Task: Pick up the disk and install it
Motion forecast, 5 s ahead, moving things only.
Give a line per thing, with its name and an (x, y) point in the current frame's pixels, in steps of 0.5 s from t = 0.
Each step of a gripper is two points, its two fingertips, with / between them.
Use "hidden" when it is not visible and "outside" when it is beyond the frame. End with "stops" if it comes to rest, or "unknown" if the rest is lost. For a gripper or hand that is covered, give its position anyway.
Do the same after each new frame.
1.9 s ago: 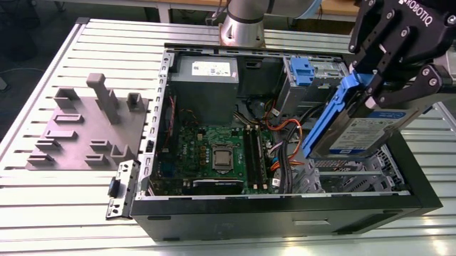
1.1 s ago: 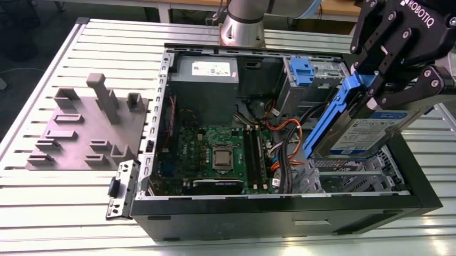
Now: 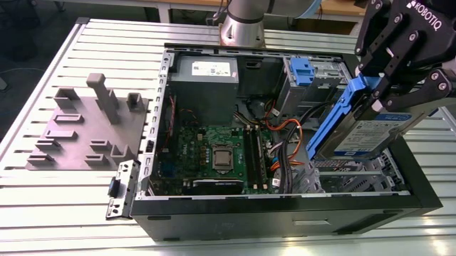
hard drive in blue caddy: (368, 123) (370, 124) (373, 126) (375, 128) (376, 131) (375, 133) (374, 134) (373, 135) (373, 136) stops
gripper: (354, 97)/(362, 115) (358, 98)/(366, 116) (361, 101)/(370, 118) (365, 103)/(373, 120) (363, 106)/(372, 124) (363, 108)/(371, 126) (362, 110)/(371, 127) (362, 112)/(370, 129) (361, 113)/(369, 130) (360, 115)/(368, 131) (359, 117)/(366, 133)

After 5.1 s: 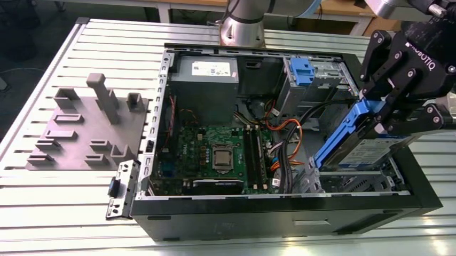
hard drive in blue caddy: (371, 139) (361, 151) (350, 162) (339, 173) (331, 182) stops
gripper: (358, 117)/(366, 134) (358, 118)/(366, 134) (358, 118)/(366, 134) (358, 117)/(366, 135) (351, 123)/(361, 144) (350, 132)/(355, 143) (349, 141)/(349, 142) (346, 145)/(346, 145) (343, 148)/(344, 149) (341, 151)/(341, 152) (338, 154)/(338, 154)

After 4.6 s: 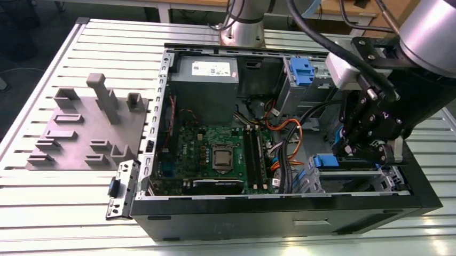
gripper: (340, 152)/(340, 152) (338, 154)/(338, 154) (338, 154)/(338, 154) (338, 154)/(338, 154) (339, 154)/(339, 154) (344, 154)/(344, 154) (346, 154)/(346, 154) (347, 153)/(347, 153) (349, 153)/(350, 153) (353, 153)/(354, 153) (358, 153)/(358, 153)

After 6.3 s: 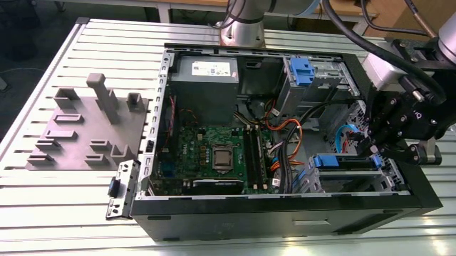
gripper: (364, 151)/(364, 152) (365, 150)/(365, 151) (367, 150)/(368, 150) (370, 150)/(370, 150) (372, 150)/(372, 150) (375, 149)/(375, 150) (376, 149)/(376, 149) (376, 149)/(376, 149) (376, 148)/(376, 148) (375, 143)/(375, 143) (374, 138)/(374, 138)

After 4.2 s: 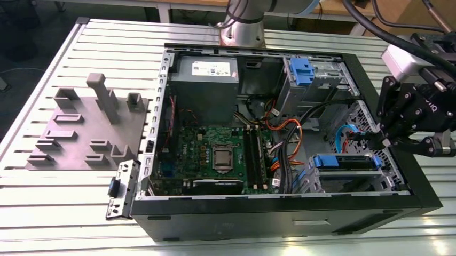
gripper: (376, 146)/(376, 146) (375, 140)/(375, 141) (374, 137)/(374, 137) (373, 134)/(374, 136) (371, 129)/(375, 136) (370, 127)/(374, 134) (368, 121)/(375, 135) (367, 123)/(374, 137) (367, 125)/(373, 138) (367, 129)/(372, 137) (368, 132)/(370, 135)

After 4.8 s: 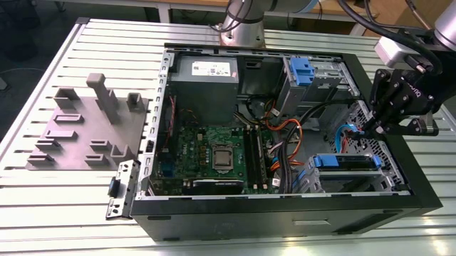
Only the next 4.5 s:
gripper: (368, 131)/(370, 135) (367, 132)/(369, 135) (365, 132)/(366, 135) (365, 135)/(367, 138) (366, 138)/(367, 141) (366, 142)/(368, 145) (366, 144)/(368, 147) (367, 145)/(369, 148) (367, 147)/(369, 150) (366, 149)/(368, 152)

